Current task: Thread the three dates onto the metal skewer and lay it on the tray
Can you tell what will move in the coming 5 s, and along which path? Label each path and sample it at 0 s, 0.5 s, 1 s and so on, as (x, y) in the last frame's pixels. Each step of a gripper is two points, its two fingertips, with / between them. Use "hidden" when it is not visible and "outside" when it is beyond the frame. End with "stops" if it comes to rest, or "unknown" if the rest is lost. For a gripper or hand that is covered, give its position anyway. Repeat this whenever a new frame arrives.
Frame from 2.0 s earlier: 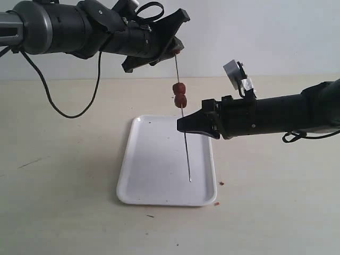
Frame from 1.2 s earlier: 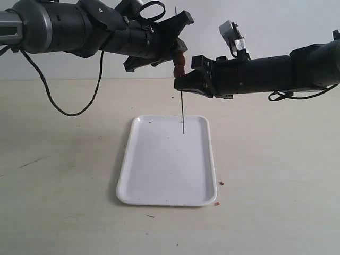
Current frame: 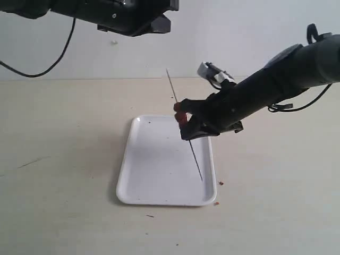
thin metal skewer: (184, 124) (162, 145) (161, 167) (159, 167) (160, 164) (160, 166) stops
dark red date: (184, 123) hidden hidden hidden hidden hidden (160, 166) stops
dark red date: (181, 116) hidden hidden hidden hidden hidden hidden (160, 156) stops
dark red date: (179, 108) hidden hidden hidden hidden hidden hidden (161, 148) stops
robot's left gripper: (170, 27)/(171, 27) (88, 31)/(88, 31) (74, 25)/(75, 25) (72, 31)/(73, 31) outside outside outside outside outside outside outside
robot's right gripper: (181, 135)/(182, 135) (157, 152)/(158, 153) (157, 174)/(158, 175) (150, 173)/(168, 179) (153, 169)/(172, 174) (148, 168)/(179, 176) (151, 168)/(181, 173) (162, 154)/(184, 153) (197, 88)/(198, 88) outside outside

